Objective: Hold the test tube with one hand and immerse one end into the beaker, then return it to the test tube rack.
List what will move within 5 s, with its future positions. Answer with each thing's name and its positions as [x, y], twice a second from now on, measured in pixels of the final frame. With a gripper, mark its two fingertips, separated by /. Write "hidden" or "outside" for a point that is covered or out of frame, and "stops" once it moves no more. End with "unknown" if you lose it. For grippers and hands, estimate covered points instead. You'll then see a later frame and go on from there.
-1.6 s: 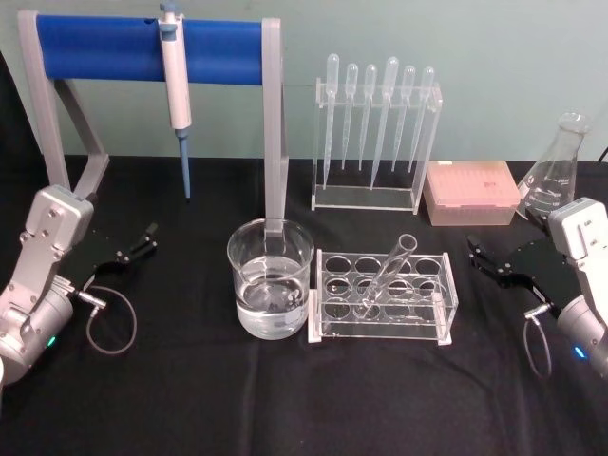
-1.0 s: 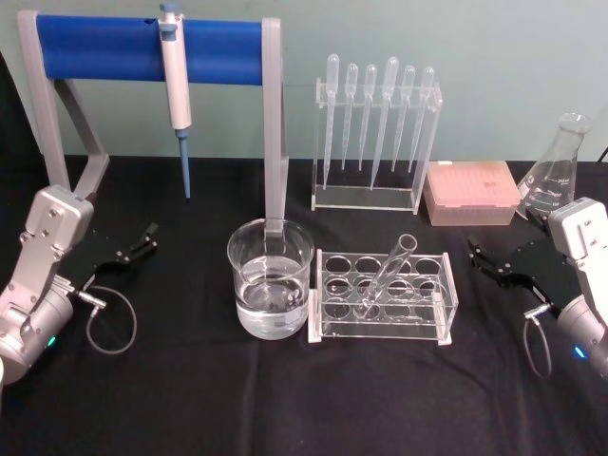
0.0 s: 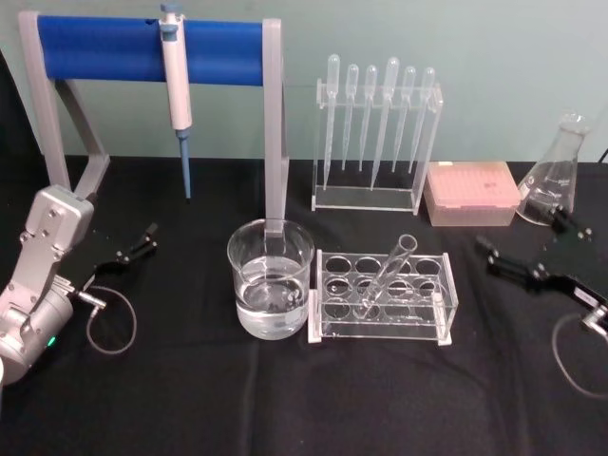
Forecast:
glass test tube: [385, 277] [385, 277] [385, 277] [385, 277] [385, 277] [385, 277] [382, 278] [387, 264] [396, 235] [407, 207] [407, 207]
robot's right gripper: [479, 248]/[527, 212] [472, 334]/[497, 280] [409, 324]/[439, 272] [382, 298]/[418, 254] [369, 290]/[408, 247] [375, 282]/[402, 252] [386, 272]/[396, 261] [391, 259]/[400, 247] [402, 221]/[410, 208] [409, 189]/[418, 176] [410, 191]/[418, 177]

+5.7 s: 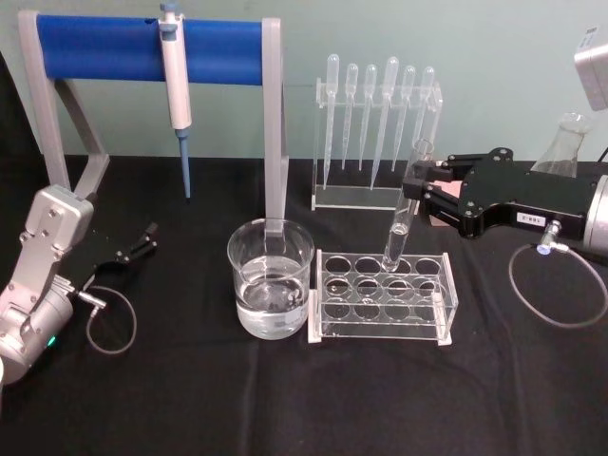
glass test tube: [407, 206] [407, 206] [407, 206] [407, 206] [407, 206] [407, 206] [407, 206] [407, 206] [407, 206] [407, 206] [392, 197]

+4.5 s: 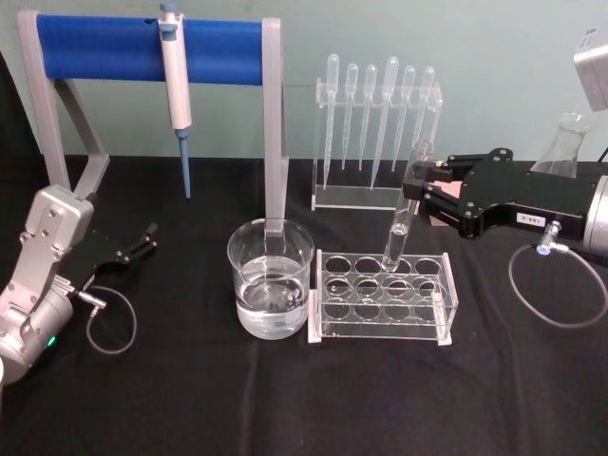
glass test tube: [407, 206] [392, 197] [330, 184] [288, 187] [279, 216] [281, 238] [283, 249] stops
robot's right gripper: [410, 191]/[419, 178] [404, 187]/[413, 174] [328, 166]/[337, 151] [286, 167]/[295, 153] [276, 200]/[285, 188] [278, 228]/[286, 216] [280, 240]/[289, 228] stops

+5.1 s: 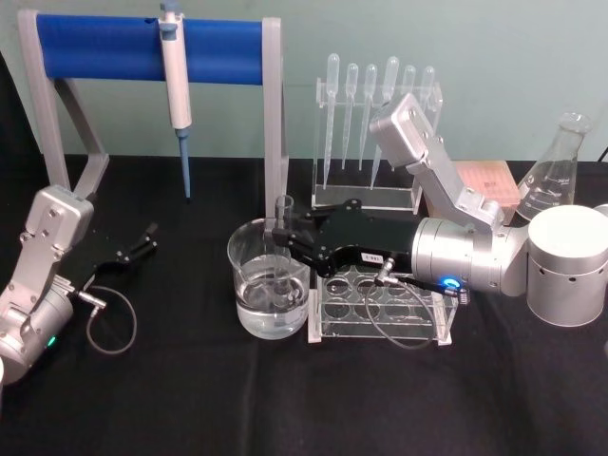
glass test tube: [283, 251] [283, 251] [283, 251] [283, 251] [283, 251] [283, 251] [283, 251] [283, 251] [283, 251] [287, 241] [307, 191]
robot's right gripper: [280, 240]/[289, 228] [280, 240]/[289, 228] [280, 240]/[289, 228] [280, 240]/[289, 228] [280, 240]/[289, 228] [281, 240]/[289, 228] [280, 240]/[289, 228] [280, 240]/[289, 228] [280, 240]/[289, 228] [280, 239]/[288, 227] [282, 180]/[290, 167]

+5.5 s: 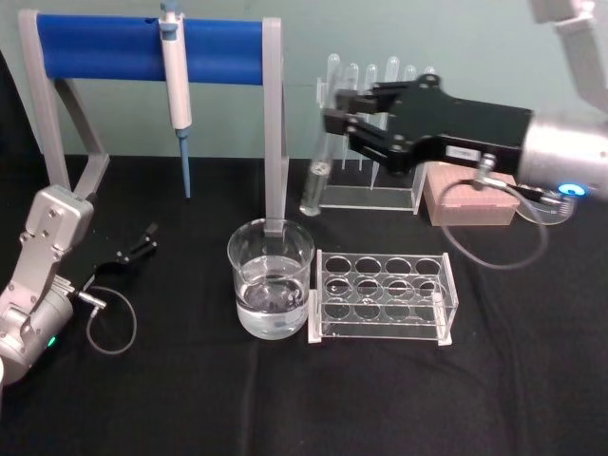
glass test tube: [327, 141] [365, 187] [388, 219] [387, 231] [385, 248] [383, 259] [383, 264] [382, 269] [384, 277] stops
robot's right gripper: [328, 124]/[337, 109] [394, 173]/[403, 159] [392, 206]/[401, 193] [391, 217]/[400, 204] [386, 234]/[395, 222] [384, 247]/[393, 235] [382, 257]/[390, 245] [382, 259]/[391, 247] [374, 267]/[395, 237] [378, 211]/[419, 165] [422, 134]/[485, 116]

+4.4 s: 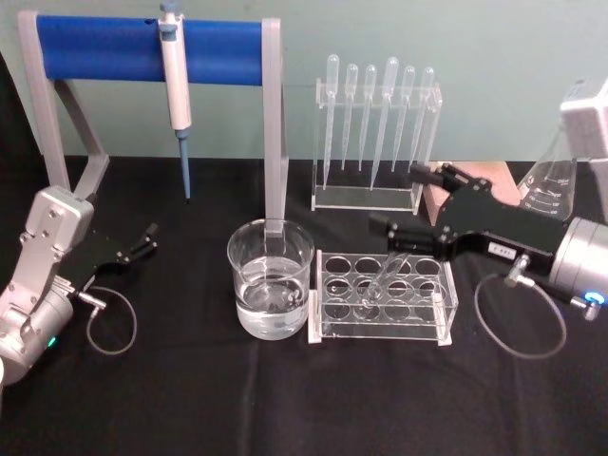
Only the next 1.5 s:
robot's right gripper: [373, 230]/[411, 183] [410, 140]/[470, 116] [432, 162]/[495, 150] [428, 169]/[491, 155]

